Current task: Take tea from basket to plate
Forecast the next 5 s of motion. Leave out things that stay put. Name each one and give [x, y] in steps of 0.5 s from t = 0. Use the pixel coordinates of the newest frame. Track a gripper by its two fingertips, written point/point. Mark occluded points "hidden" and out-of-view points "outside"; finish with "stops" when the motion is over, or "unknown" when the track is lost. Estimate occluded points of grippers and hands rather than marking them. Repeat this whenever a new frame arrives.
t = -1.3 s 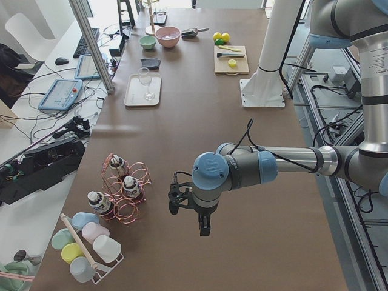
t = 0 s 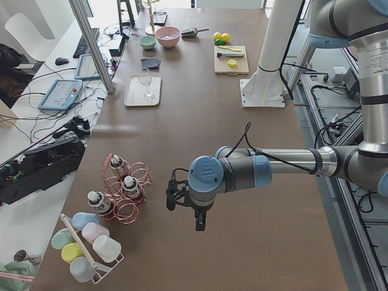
copper wire basket: [125, 190] [125, 190] [125, 190] [125, 190] [125, 190] [125, 190] [125, 190] [126, 190] [129, 189] [132, 188] [142, 177]
tea bottle with white cap: [120, 168] [120, 168] [120, 168] [120, 168] hidden hidden hidden [120, 168] [123, 167] [127, 167] [135, 156]
tea bottle with white cap: [101, 205] [101, 205] [101, 205] [101, 205] [101, 205] [101, 205] [101, 205] [101, 205] [105, 203] [108, 202] [120, 190]
tea bottle with white cap: [133, 189] [133, 189] [133, 189] [133, 189] [133, 189] [133, 189] [133, 189] [133, 189] [136, 187] [140, 185] [150, 172]
robot's left gripper: [199, 224]/[200, 199] [196, 224]/[197, 199] [196, 227]/[193, 201] [194, 222]/[177, 202] [158, 208]/[133, 199] [133, 178]/[110, 173] [122, 163]/[101, 159] [123, 164]/[104, 161] [124, 170]/[107, 167] [118, 170]/[113, 169] [127, 151]/[122, 151]
robot's right gripper: [193, 6]/[193, 1] [192, 6]/[192, 1] [193, 9]/[193, 4] [193, 9]/[192, 4] [192, 9]/[190, 5] [187, 6]/[184, 3] [185, 3]/[181, 2] [182, 7]/[178, 6] [178, 18]/[174, 16] [184, 27]/[178, 27] [198, 34]/[188, 36]

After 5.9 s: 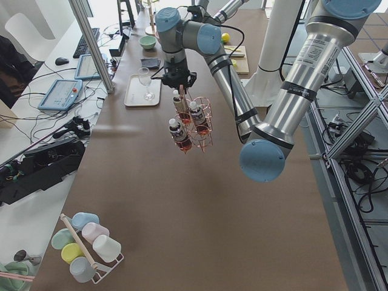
copper wire basket: [192, 121] [196, 97] [196, 92] [196, 89] [196, 86] stops
tea bottle with white cap: [181, 106] [187, 84] [188, 80] [189, 77] [189, 74] stops
tea bottle with white cap: [179, 135] [186, 108] [186, 102] [186, 98] [186, 93] stops
tea bottle with white cap: [199, 118] [203, 96] [203, 90] [202, 86] [202, 82] [202, 83] stops
robot's left gripper: [185, 94]/[180, 94] [198, 68]/[194, 68] [203, 57]/[199, 57] [201, 58]/[197, 58] [197, 58]/[193, 59] [204, 55]/[200, 56] [206, 61]/[202, 62] [207, 65]/[203, 65] [203, 65]/[200, 66] [201, 61]/[197, 62] [201, 61]/[197, 62]

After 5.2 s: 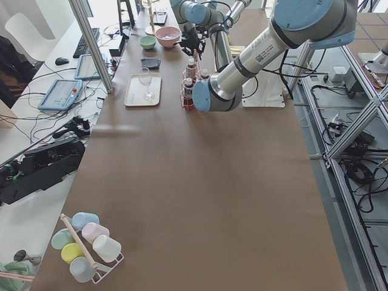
robot's right gripper: [201, 41]/[188, 38] [202, 41]/[189, 38] [203, 47]/[190, 44] [202, 50]/[190, 46] [201, 54]/[189, 50] [200, 59]/[188, 54] [198, 61]/[187, 56] [198, 63]/[188, 58] [196, 63]/[189, 60] stops

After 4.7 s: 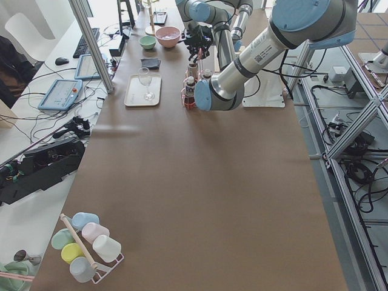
copper wire basket: [198, 85] [198, 85] [198, 85] [198, 85] [198, 85] [198, 85] [197, 84] [188, 79] [174, 91] [156, 119] [139, 147]
tea bottle with white cap: [193, 72] [193, 68] [192, 63] [191, 59] [180, 54] [166, 53] [148, 57] [144, 61] [143, 65] [145, 68] [146, 70]
tea bottle with white cap: [190, 92] [190, 92] [190, 92] [190, 92] [190, 92] [190, 92] [189, 92] [179, 90] [163, 104] [143, 133] [123, 162]
tea bottle with white cap: [207, 84] [207, 84] [207, 84] [207, 84] [207, 84] [207, 84] hidden hidden hidden hidden [145, 152]
robot's left gripper: [205, 59]/[202, 59] [205, 59]/[202, 60] [205, 59]/[202, 60] [205, 59]/[202, 60] [206, 59]/[202, 60] [206, 60]/[203, 61] [203, 61]/[200, 62] [194, 52]/[191, 52] [179, 68]/[176, 69] [151, 98]/[147, 99] [128, 123]/[124, 123]
robot's right gripper: [194, 62]/[190, 60] [195, 58]/[191, 57] [194, 49]/[190, 47] [193, 40]/[188, 38] [185, 38]/[181, 36] [166, 41]/[163, 39] [146, 45]/[143, 43] [136, 46]/[134, 44] [143, 54]/[141, 52] [146, 57]/[144, 54] [148, 58]/[144, 53]

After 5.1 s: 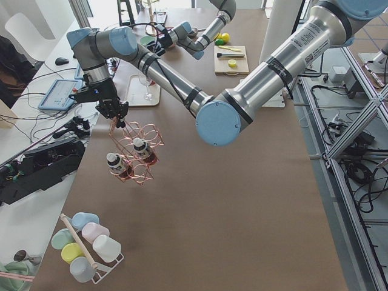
copper wire basket: [136, 151] [132, 157] [127, 163] [124, 167] stops
tea bottle with white cap: [119, 166] [114, 170] [109, 175] [106, 178] stops
tea bottle with white cap: [145, 152] [140, 157] [136, 162] [133, 166] stops
robot's left gripper: [125, 127]/[121, 127] [113, 144]/[109, 144] [115, 157]/[104, 157] [116, 159]/[97, 159] [137, 163]/[119, 159] [190, 181]/[177, 165] [202, 206]/[193, 185] [196, 201]/[189, 180] [190, 196]/[187, 176] stops
robot's right gripper: [149, 58]/[144, 53] [152, 56]/[146, 50] [159, 51]/[151, 46] [172, 53]/[164, 48] [188, 53]/[181, 49] [196, 48]/[192, 42] [197, 30]/[196, 23] [199, 12]/[200, 6] [198, 10]/[199, 4] [195, 11]/[196, 6] [194, 12]/[195, 6]

